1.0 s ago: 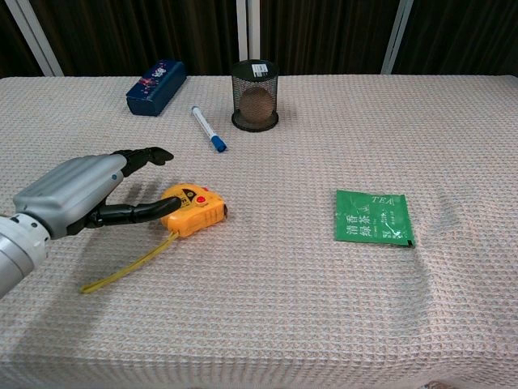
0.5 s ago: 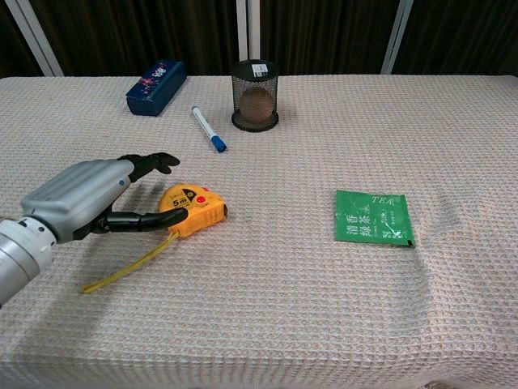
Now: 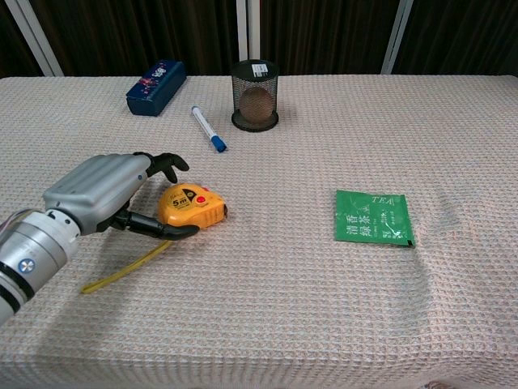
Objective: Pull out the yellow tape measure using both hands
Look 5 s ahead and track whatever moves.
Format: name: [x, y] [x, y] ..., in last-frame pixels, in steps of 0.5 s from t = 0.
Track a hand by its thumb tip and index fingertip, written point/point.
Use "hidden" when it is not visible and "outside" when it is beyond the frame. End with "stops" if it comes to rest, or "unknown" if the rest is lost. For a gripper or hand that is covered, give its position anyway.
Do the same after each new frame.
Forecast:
yellow tape measure: [193, 208] [192, 207] [189, 203] [188, 202] [186, 198] [191, 158] [219, 107] [237, 82] [244, 79] [249, 76] [249, 77]
left robot hand: [197, 229]/[187, 169] [196, 229]/[185, 174] [188, 227]/[182, 173] [192, 226]/[193, 170] [187, 223]/[193, 169] [196, 185]/[195, 130] [229, 134]/[214, 82] [251, 107]/[226, 61] [258, 103]/[232, 60] [263, 101]/[236, 59] [263, 103]/[236, 62]
right robot hand: outside outside outside outside outside outside [432, 96]/[445, 12] [327, 85]/[330, 8] [279, 71]/[284, 19] [259, 68]/[270, 23] [262, 64]/[271, 27]

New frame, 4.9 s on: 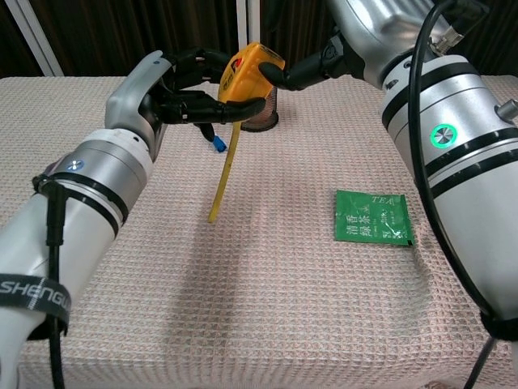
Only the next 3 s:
yellow tape measure: [250, 76] [244, 79] [244, 76] [242, 72] [229, 72] [192, 84] [142, 101]
left robot hand: [264, 102]/[237, 62] [259, 105]/[232, 63] [258, 102]/[232, 60] [255, 98]/[229, 57] [242, 99]/[216, 56] [201, 110]/[184, 62] [146, 126]/[140, 75]
right robot hand: [261, 66]/[271, 27] [265, 55]/[272, 27] [271, 32]/[274, 17] [273, 15]/[275, 7] [278, 0]/[282, 0] outside outside

